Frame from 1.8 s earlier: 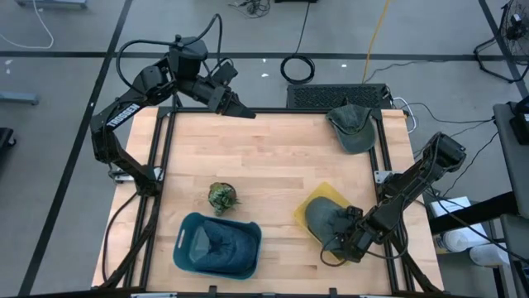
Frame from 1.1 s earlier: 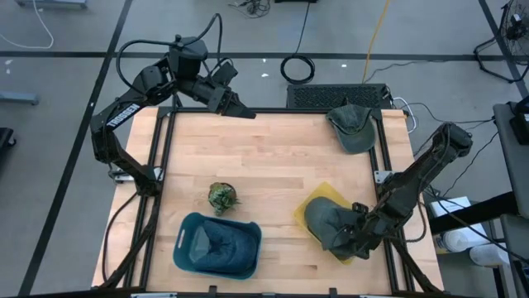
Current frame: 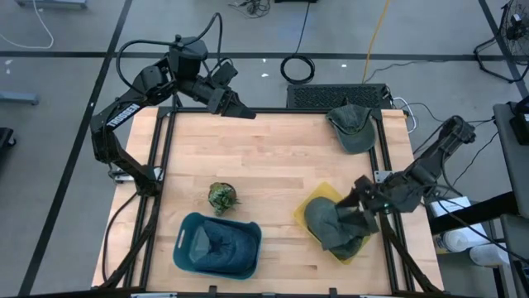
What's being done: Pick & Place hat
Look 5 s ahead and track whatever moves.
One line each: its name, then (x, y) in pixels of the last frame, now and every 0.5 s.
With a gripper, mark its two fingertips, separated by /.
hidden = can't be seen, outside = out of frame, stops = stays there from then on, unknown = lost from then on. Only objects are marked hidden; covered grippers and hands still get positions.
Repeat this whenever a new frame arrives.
robot's right gripper: (338, 221)/(336, 209) (328, 188)/(329, 173) (324, 143)/(335, 129) (332, 122)/(345, 111) (339, 122)/(352, 116) (337, 122)/(350, 116) (332, 124)/(344, 118) (334, 139)/(347, 133) (342, 143)/(352, 136) (346, 142)/(349, 140) (348, 136)/(348, 136)

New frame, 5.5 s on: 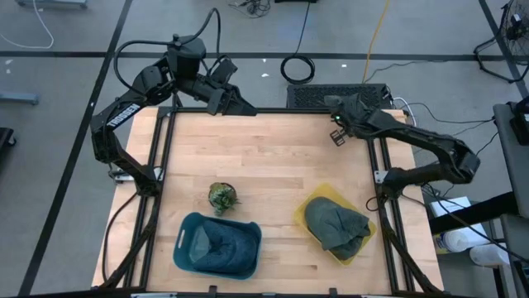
dark green baseball cap: (350, 113) (340, 88) (324, 57) (323, 42) (327, 38) (315, 39) (303, 40) (294, 45) (289, 61) (282, 81) (278, 99)
robot's left gripper: (257, 112)/(255, 113) (257, 112)/(256, 113) (258, 108)/(258, 108) (261, 99)/(261, 100) (264, 84)/(261, 87) (265, 68)/(260, 72) (265, 71)/(260, 75) (262, 74)/(261, 74) (257, 84)/(256, 84) (241, 99)/(241, 99) (234, 108)/(234, 108)
robot's right gripper: (350, 124)/(350, 124) (338, 101)/(338, 101) (319, 80)/(319, 80) (321, 64)/(321, 64) (318, 66)/(318, 66) (302, 65)/(302, 65) (292, 69)/(292, 69) (287, 72)/(287, 71) (268, 112)/(269, 101) (296, 135)/(297, 119) (315, 141)/(316, 125)

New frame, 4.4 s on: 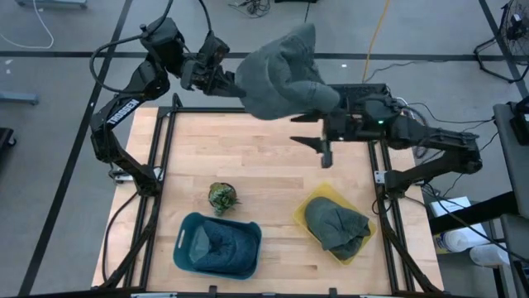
dark green baseball cap: (283, 78) (279, 95) (277, 111) (280, 122) (283, 122) (289, 123) (318, 126) (362, 124) (331, 150) (325, 175) (326, 203)
robot's left gripper: (245, 94)/(245, 94) (234, 107)/(234, 107) (235, 120)/(235, 120) (240, 125)/(240, 125) (241, 128)/(241, 128) (242, 128)/(241, 127) (247, 120)/(246, 119) (246, 120)/(244, 120) (245, 120)/(244, 120) (240, 128)/(239, 127) (244, 124)/(243, 123)
robot's right gripper: (290, 135)/(290, 120) (313, 137)/(313, 121) (314, 136)/(317, 124) (302, 132)/(306, 124) (298, 127)/(299, 125) (313, 129)/(313, 129) (343, 116)/(344, 116) (357, 97)/(358, 97) (334, 124)/(334, 124) (331, 147)/(331, 147) (327, 176)/(327, 176)

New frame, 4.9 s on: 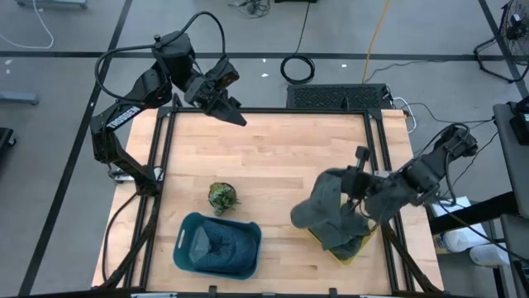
dark green baseball cap: (326, 201) (328, 208) (330, 215) (331, 222) (333, 225) (335, 226) (337, 229) stops
robot's left gripper: (244, 124)/(243, 123) (244, 124)/(243, 123) (244, 124)/(243, 124) (244, 124)/(242, 124) (244, 124)/(243, 124) (244, 124)/(243, 124) (244, 125)/(242, 124) (244, 125)/(242, 124) (242, 126)/(241, 126) (237, 117)/(236, 118) (209, 112)/(208, 114)
robot's right gripper: (326, 172)/(326, 172) (332, 183)/(332, 183) (331, 184)/(331, 184) (337, 212)/(337, 212) (341, 232)/(341, 232) (341, 239)/(341, 239) (342, 246)/(342, 240) (347, 250)/(346, 237) (354, 251)/(350, 238) (333, 199)/(330, 183) (365, 168)/(360, 153)

